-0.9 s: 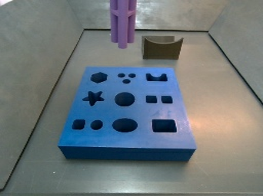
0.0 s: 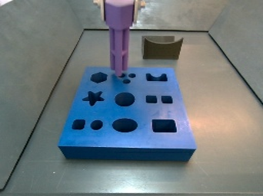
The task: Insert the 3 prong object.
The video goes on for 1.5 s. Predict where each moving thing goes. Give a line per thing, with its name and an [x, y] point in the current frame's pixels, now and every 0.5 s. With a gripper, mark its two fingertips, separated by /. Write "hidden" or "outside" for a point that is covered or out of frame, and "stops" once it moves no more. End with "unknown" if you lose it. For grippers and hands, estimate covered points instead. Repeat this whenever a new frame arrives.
purple three-prong peg: [119, 34] [128, 41] [125, 44] [118, 56]
blue board with shaped holes: [127, 110] [127, 110] [126, 110] [120, 108]
robot gripper: [103, 20]/[135, 23] [112, 29]/[145, 30] [110, 33]/[141, 34] [103, 45]/[134, 46]

